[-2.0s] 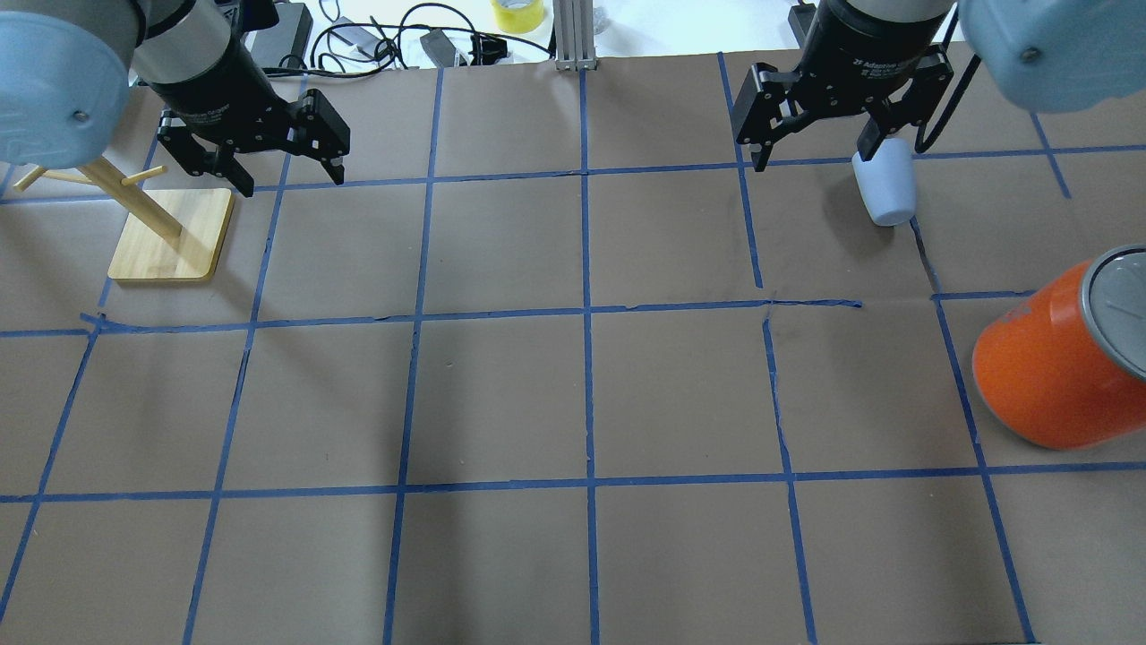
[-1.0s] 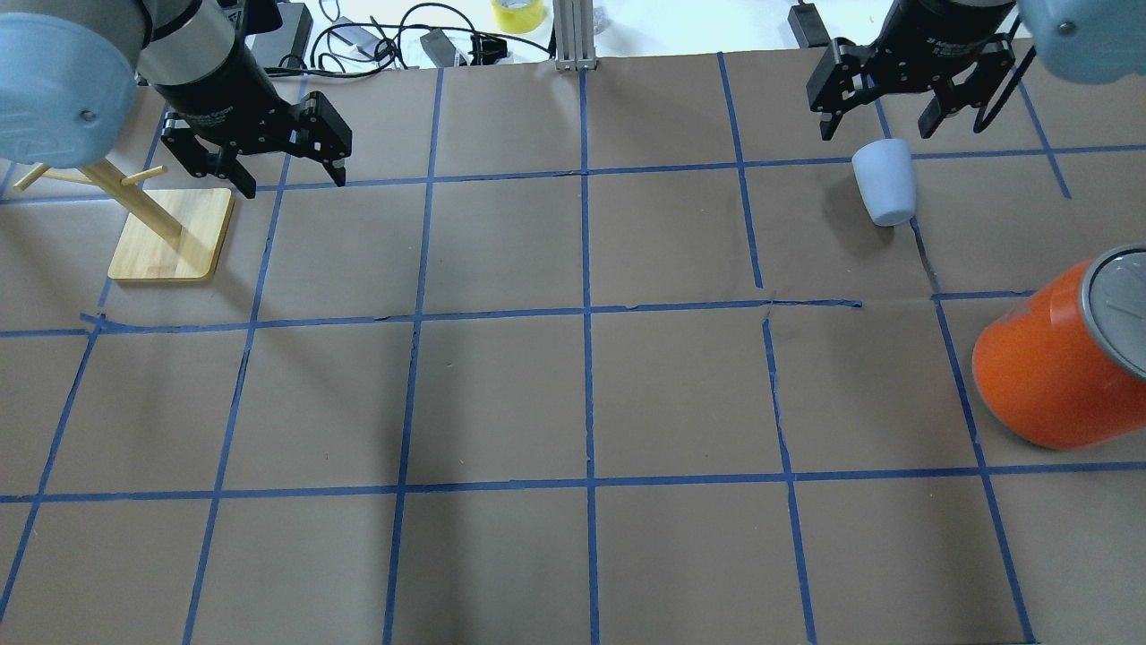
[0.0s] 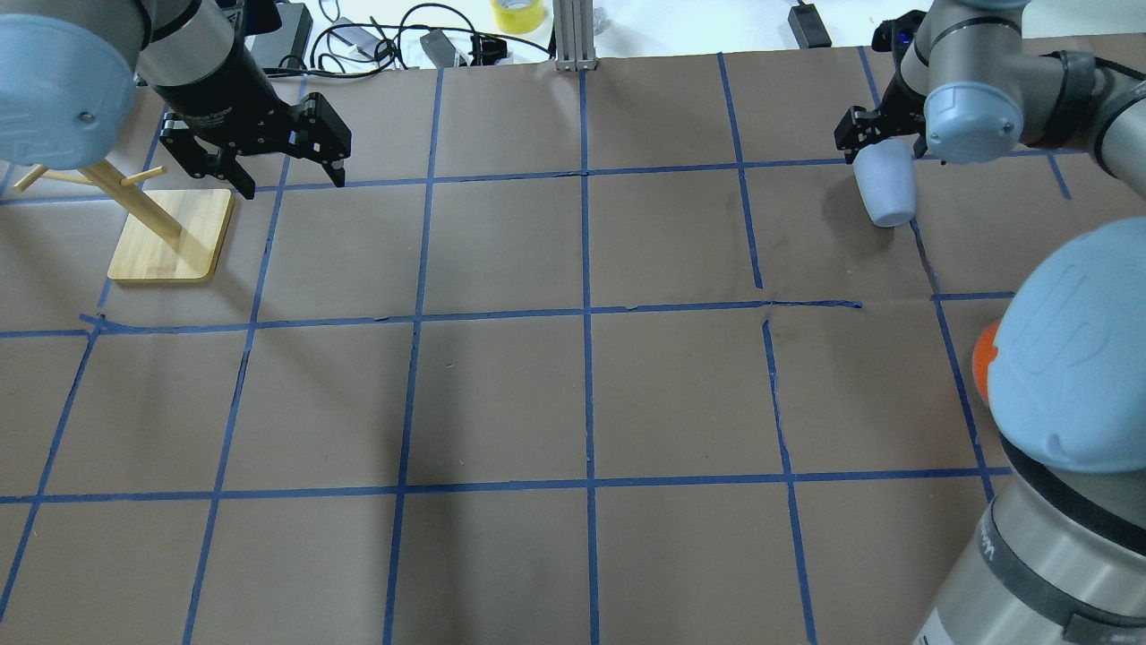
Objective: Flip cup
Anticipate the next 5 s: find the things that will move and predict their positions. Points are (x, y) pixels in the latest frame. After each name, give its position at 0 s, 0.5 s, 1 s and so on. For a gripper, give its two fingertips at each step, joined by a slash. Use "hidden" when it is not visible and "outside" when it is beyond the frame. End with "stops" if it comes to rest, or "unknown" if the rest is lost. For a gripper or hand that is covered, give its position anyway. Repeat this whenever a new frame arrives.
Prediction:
pale blue cup: (885, 183) (886, 187) (886, 188) (886, 188) (884, 177) (839, 173) (719, 200) (599, 227) (554, 253) (552, 279) (551, 288)
robot's left gripper: (257, 193)/(339, 181) (257, 193)/(339, 181) (255, 192)/(337, 180) (254, 191)/(336, 179) (253, 191)/(336, 179) (248, 189)/(331, 177) (246, 189)/(329, 176) (243, 189)/(327, 176) (224, 186)/(309, 173) (221, 201)/(305, 188) (222, 203)/(305, 190)
robot's right gripper: (852, 160)/(914, 155) (850, 174)/(910, 168) (849, 180)/(906, 170) (850, 191)/(903, 172) (856, 194)/(899, 174) (820, 168)/(861, 142) (669, 187)/(702, 150) (561, 242)/(580, 196) (551, 290)/(553, 241) (551, 315)/(550, 267) (549, 319)/(547, 272)

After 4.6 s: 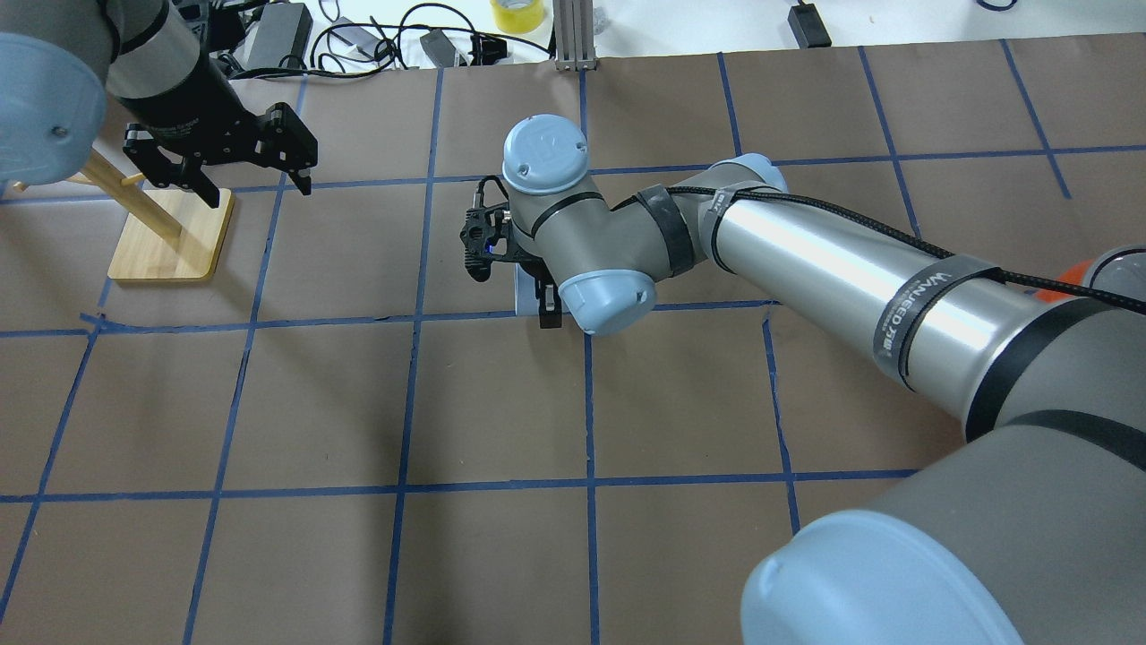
robot's left gripper: (221, 202)/(305, 189) (222, 203)/(305, 190) (222, 203)/(305, 190) (222, 203)/(305, 190) (223, 203)/(306, 190) (239, 208)/(320, 195) (368, 223)/(426, 199) (456, 239)/(503, 209) (500, 259)/(543, 225) (513, 272)/(554, 239) (542, 257)/(549, 250)
robot's right gripper: (551, 318)/(549, 271) (548, 319)/(547, 272) (548, 318)/(547, 271) (549, 315)/(548, 257) (561, 277)/(564, 217) (639, 221)/(657, 159) (734, 182)/(771, 123) (783, 159)/(861, 115) (800, 138)/(899, 126) stops

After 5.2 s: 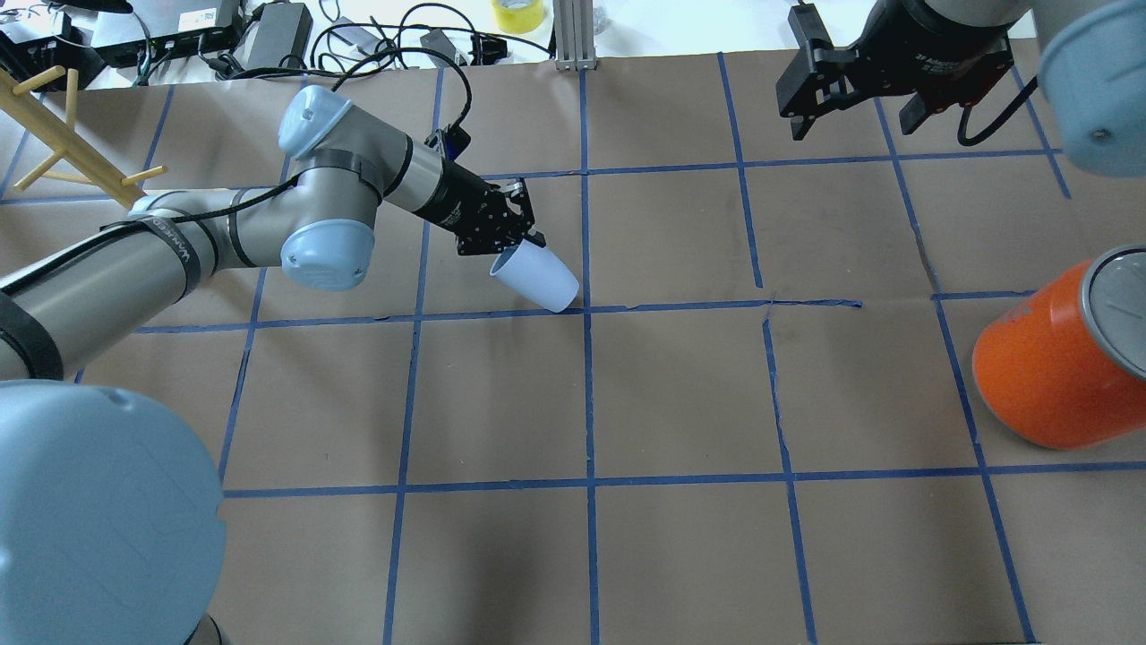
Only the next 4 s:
pale blue cup: (535, 274) (478, 217) (354, 167) (346, 189) (338, 211) stops
robot's left gripper: (538, 245)/(542, 242) (489, 181)/(493, 178) (379, 141)/(383, 141) (351, 169)/(355, 169) (351, 186)/(355, 186) (340, 191)/(360, 191) (273, 171)/(345, 170) (213, 179)/(301, 176) (201, 201)/(293, 197)

